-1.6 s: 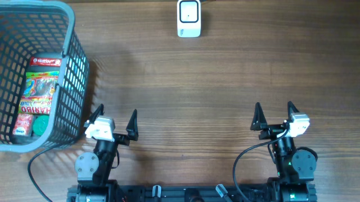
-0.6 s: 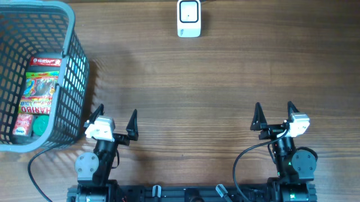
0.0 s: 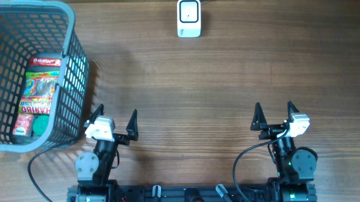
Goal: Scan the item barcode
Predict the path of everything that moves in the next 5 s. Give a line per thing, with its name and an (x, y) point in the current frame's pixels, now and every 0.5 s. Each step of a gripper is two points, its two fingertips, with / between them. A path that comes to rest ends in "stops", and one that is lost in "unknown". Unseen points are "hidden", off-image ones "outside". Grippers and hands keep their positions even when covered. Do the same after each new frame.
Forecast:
robot's left gripper: (105, 105)/(134, 110) (105, 105)/(134, 110) (105, 105)/(134, 109) (105, 105)/(134, 111) (98, 84)/(130, 89) (77, 73)/(113, 67) outside/(7, 57) (17, 120)/(25, 88) (33, 136)/(42, 108) (46, 142)/(54, 115) (51, 137)/(56, 120)

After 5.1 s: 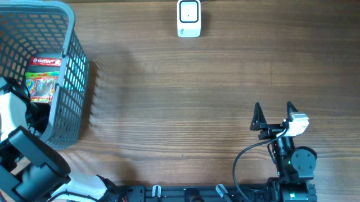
green-lidded jar: hidden hidden (126, 40) (205, 87) (216, 98) stops
Haribo candy bag: (39, 93) hidden hidden (39, 93) (39, 93) (39, 93) (39, 93) (40, 92) (41, 90) (41, 87) (19, 49)
robot's left gripper: (52, 136)/(56, 120) (14, 104)/(18, 84) (123, 44)/(138, 30) (197, 84)/(213, 83) (206, 93)/(232, 99) (106, 12)/(148, 3) (9, 89)/(28, 58) (41, 109)/(64, 92) (41, 102)/(68, 93) (54, 98)/(54, 98) (0, 39)/(0, 39)

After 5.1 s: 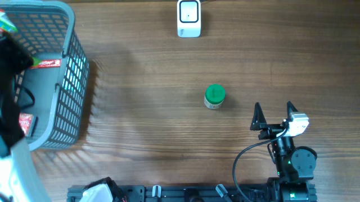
Haribo candy bag: (12, 40) (130, 81) (165, 95) (158, 95) stops
teal wipes packet: (66, 84) (66, 84) (66, 84) (66, 84) (66, 84) (66, 84) (66, 84) (63, 90) (55, 101) (53, 107) (52, 105)
robot's left gripper: (5, 37)/(5, 37) (154, 85)/(154, 85) (153, 94)/(153, 94) (152, 88)/(179, 94) (61, 51)/(102, 42) (28, 85)/(40, 55) (55, 96)/(65, 71) (72, 86)/(74, 82) (47, 76)/(47, 76) (6, 95)/(19, 62) (33, 126)/(43, 98)

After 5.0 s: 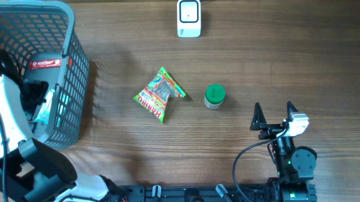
teal wipes packet: (52, 105) (52, 102) (53, 101) (53, 104) (52, 107) (52, 108) (52, 109) (52, 109) hidden (174, 72) (184, 93)
robot's left gripper: (33, 126)/(43, 98) (46, 139)/(53, 113) (53, 113)/(53, 113) (40, 99)/(40, 99) (27, 109)/(34, 85) (31, 110)/(53, 96) (44, 103)/(73, 105) (57, 102)/(65, 103) (24, 64)/(25, 64) (115, 42)/(116, 43) (202, 95)/(203, 96)

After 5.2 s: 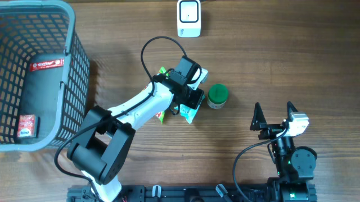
Haribo candy bag: (159, 95) (159, 95) (159, 95) (159, 95) (157, 94) (157, 94) (157, 94) (155, 94) (146, 95) (138, 97) (138, 97)
teal wipes packet: (191, 108) (194, 107) (194, 107) (193, 99) (187, 94) (185, 95) (182, 96) (176, 98) stops
robot's left gripper: (197, 99)/(199, 99) (196, 79)/(210, 86) (199, 100)/(199, 100) (193, 96)/(193, 96) (193, 80)/(193, 80) (185, 98)/(185, 98) (182, 87)/(182, 87) (173, 93)/(173, 93) (171, 90)/(171, 90) (154, 71)/(178, 66) (39, 80)/(62, 51)

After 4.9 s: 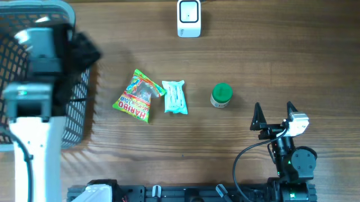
green-lidded jar: (221, 95) (221, 95) (221, 95) (221, 95) (221, 95) (221, 95) (225, 95) (230, 95) (242, 96) stops
small red tissue pack: hidden hidden hidden hidden hidden hidden (111, 69) (188, 91) (204, 97) stops
robot's left gripper: (57, 68)/(85, 44) (26, 128)/(26, 96) (36, 145)/(37, 118) (30, 138)/(37, 113) (36, 133)/(39, 124) (8, 84)/(10, 70) (166, 75)/(175, 70) (200, 91)/(210, 88) (199, 104)/(210, 95) (203, 94)/(208, 89) (187, 93)/(187, 93)

